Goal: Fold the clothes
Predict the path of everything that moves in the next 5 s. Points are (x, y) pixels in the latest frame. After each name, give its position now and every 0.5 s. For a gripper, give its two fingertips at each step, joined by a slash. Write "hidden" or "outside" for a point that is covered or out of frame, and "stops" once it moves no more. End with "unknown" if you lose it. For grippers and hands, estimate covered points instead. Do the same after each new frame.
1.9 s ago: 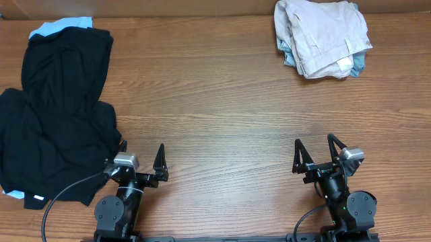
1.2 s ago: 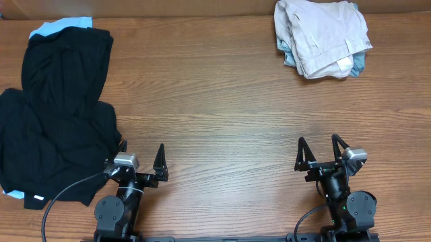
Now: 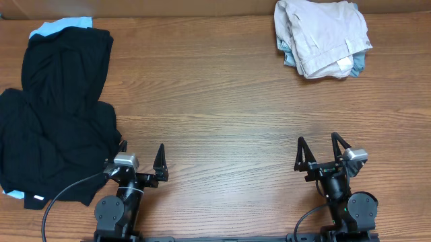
black T-shirt: (67, 148) (67, 148) (67, 148) (67, 148) (67, 148) (67, 148) (67, 148) (68, 148) (69, 148) (70, 148) (89, 120)
robot's left gripper: (127, 141)/(161, 144) (126, 140)/(160, 141) (127, 140)/(160, 141) (138, 140)/(170, 147) (124, 144)/(161, 149) (114, 118)/(155, 122) (123, 95)/(160, 100) (79, 117)/(113, 109) (99, 133)/(124, 127) (123, 129)/(123, 129) (128, 75)/(128, 75)
robot's right gripper: (301, 138)/(333, 134) (303, 136)/(335, 131) (301, 137)/(333, 133) (297, 140)/(327, 133) (300, 141)/(332, 133) (305, 119)/(340, 115) (279, 102)/(309, 105) (267, 108)/(293, 112) stops

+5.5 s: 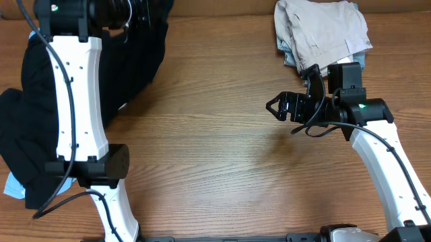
black T-shirt: (111, 84) (168, 70) (203, 76) (196, 80) (181, 82) (171, 86) (185, 94) (196, 103) (198, 112) stops
robot's left gripper: (161, 4)/(161, 4) outside outside outside outside (26, 47)/(26, 47) (11, 48)/(11, 48) (86, 13)/(86, 13) (117, 24)/(148, 20) (92, 16)/(132, 11) (114, 71)/(152, 68)
robot's right gripper: (268, 107)/(291, 110) (238, 104)/(261, 100) (229, 101)/(250, 96) (239, 101)/(239, 101) (300, 68)/(300, 68) (360, 98)/(361, 98) (361, 99)/(362, 99) (302, 48)/(302, 48) (253, 47)/(281, 48) (270, 51)/(303, 54) (297, 82)/(336, 89)

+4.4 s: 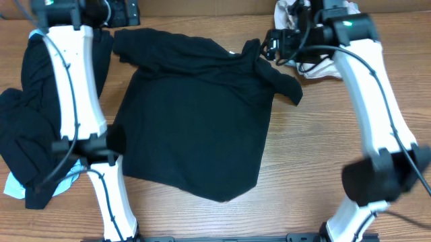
black T-shirt: (198, 112) (198, 112) (198, 112) (198, 112) (198, 111) (189, 106) (180, 103) (177, 105) (174, 106) (180, 108) (197, 116)
robot's left gripper: (102, 16)/(138, 12) (106, 48)/(145, 45) (129, 115)/(163, 112) (142, 140)/(173, 136) (147, 142)/(176, 141) (132, 137)/(162, 137) (103, 121)/(133, 115) (105, 88)/(139, 83) (119, 103)/(151, 97) (123, 102)/(154, 97) (138, 107)/(170, 108)
robot's right gripper: (264, 51)/(295, 54) (290, 77)/(328, 82) (300, 103)/(339, 111) (275, 94)/(311, 98) (272, 93)/(308, 98) (272, 94)/(308, 98) (268, 90)/(302, 95) (257, 77)/(290, 75) (234, 90)/(257, 85) (278, 102)/(278, 102) (309, 122)/(309, 122)

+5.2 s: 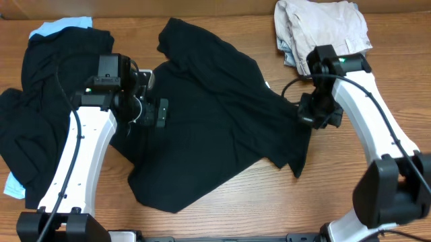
black T-shirt: (205, 120) (222, 131) (237, 139) (237, 139) (231, 130) (210, 118) (203, 114) (198, 112) stops
robot's left gripper: (136, 113)/(168, 115) (131, 114)/(164, 115) (134, 120)/(165, 121) (141, 128)/(170, 127) (135, 97)/(164, 98) (113, 71)/(141, 72) (103, 42)/(136, 48) (102, 63)/(144, 64) (99, 127)/(141, 119) (94, 184)/(122, 159) (101, 181)/(121, 162)
robot's right gripper: (313, 126)/(313, 126) (338, 147)/(338, 147) (350, 154)/(359, 161) (340, 141)/(365, 159) (340, 132)/(365, 149) (332, 124)/(357, 140) (330, 109)/(357, 125) (335, 112)/(365, 127) (335, 115)/(366, 129) (331, 114)/(361, 128) (328, 114)/(358, 129)

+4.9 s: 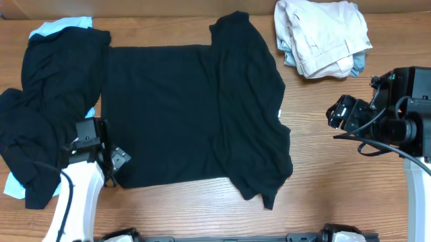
robot's left gripper: (96, 183)/(117, 161) (112, 181)/(126, 169) (120, 169)/(124, 166) (116, 152)/(118, 150) (111, 122)/(124, 113) (101, 151)/(118, 138) (104, 169)/(116, 154) (109, 176)/(124, 164) (99, 175)/(119, 161) (97, 171)/(117, 159) (108, 151)/(124, 143)

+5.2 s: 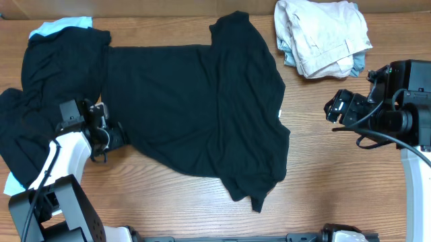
black T-shirt: (201, 108) (201, 108) (201, 108) (201, 108) (203, 107) (206, 103) (207, 102) (207, 102) (206, 101) (205, 100) (204, 98)
robot's left gripper: (111, 143)/(126, 137) (105, 128)/(121, 122) (117, 125)/(133, 116) (121, 124)/(139, 113) (129, 114)/(129, 114) (119, 92)/(119, 92) (118, 91)/(118, 91) (119, 94)/(119, 94) (119, 95)/(119, 95) (119, 97)/(119, 97) (118, 99)/(118, 99)
robot's right gripper: (326, 109)/(358, 123) (326, 109)/(358, 123) (326, 108)/(358, 122) (326, 107)/(358, 121) (323, 107)/(354, 121) (301, 126)/(329, 136) (257, 172)/(281, 177) (261, 173)/(280, 178) (265, 174)/(281, 179) (273, 177)/(273, 177) (298, 133)/(298, 134)

